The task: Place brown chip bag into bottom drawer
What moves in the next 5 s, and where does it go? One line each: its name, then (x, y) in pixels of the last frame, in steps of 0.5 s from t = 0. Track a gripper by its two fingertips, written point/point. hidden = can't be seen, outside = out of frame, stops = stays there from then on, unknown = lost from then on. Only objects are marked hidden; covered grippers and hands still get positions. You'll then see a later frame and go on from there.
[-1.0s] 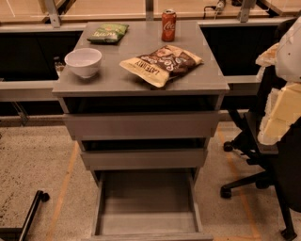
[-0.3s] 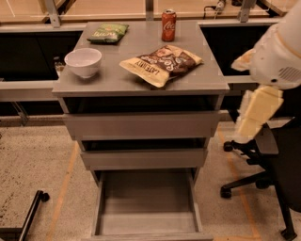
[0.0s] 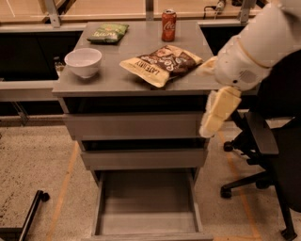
brown chip bag: (161, 65) (161, 65) (161, 65) (161, 65) (161, 65) (161, 65) (161, 65) (158, 64) (155, 64) (149, 69) (145, 87)
robot gripper: (205, 134)/(198, 72) (167, 115)/(158, 63) (147, 92)/(139, 43) (151, 94)/(152, 44) (158, 86)/(167, 36) (161, 80)/(175, 32) (163, 82)/(178, 38) (160, 79)/(171, 47) (157, 75)/(163, 56) (154, 77)/(159, 63) (150, 93)/(156, 80)

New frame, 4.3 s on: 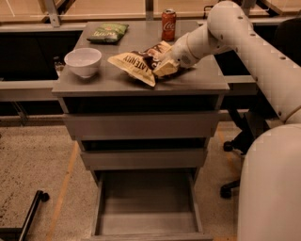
brown chip bag: (150, 63) (146, 81) (142, 99) (140, 118) (142, 139) (145, 160) (145, 175) (145, 187) (149, 196) (150, 203) (150, 204)
robot gripper: (155, 72)/(159, 58) (151, 88)/(157, 74) (148, 103)/(154, 91) (146, 120)/(153, 109) (150, 138)/(155, 129) (154, 157)/(157, 150) (154, 172)/(157, 166) (152, 185)/(155, 179) (156, 193)/(159, 189) (157, 201)/(160, 196) (158, 202)/(160, 198)

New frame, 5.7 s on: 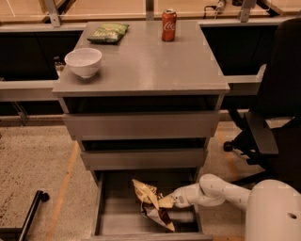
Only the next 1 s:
brown chip bag: (152, 205) (151, 210) (145, 217)
robot gripper: (159, 203)/(161, 200) (158, 209)/(160, 205) (154, 214)/(158, 209)

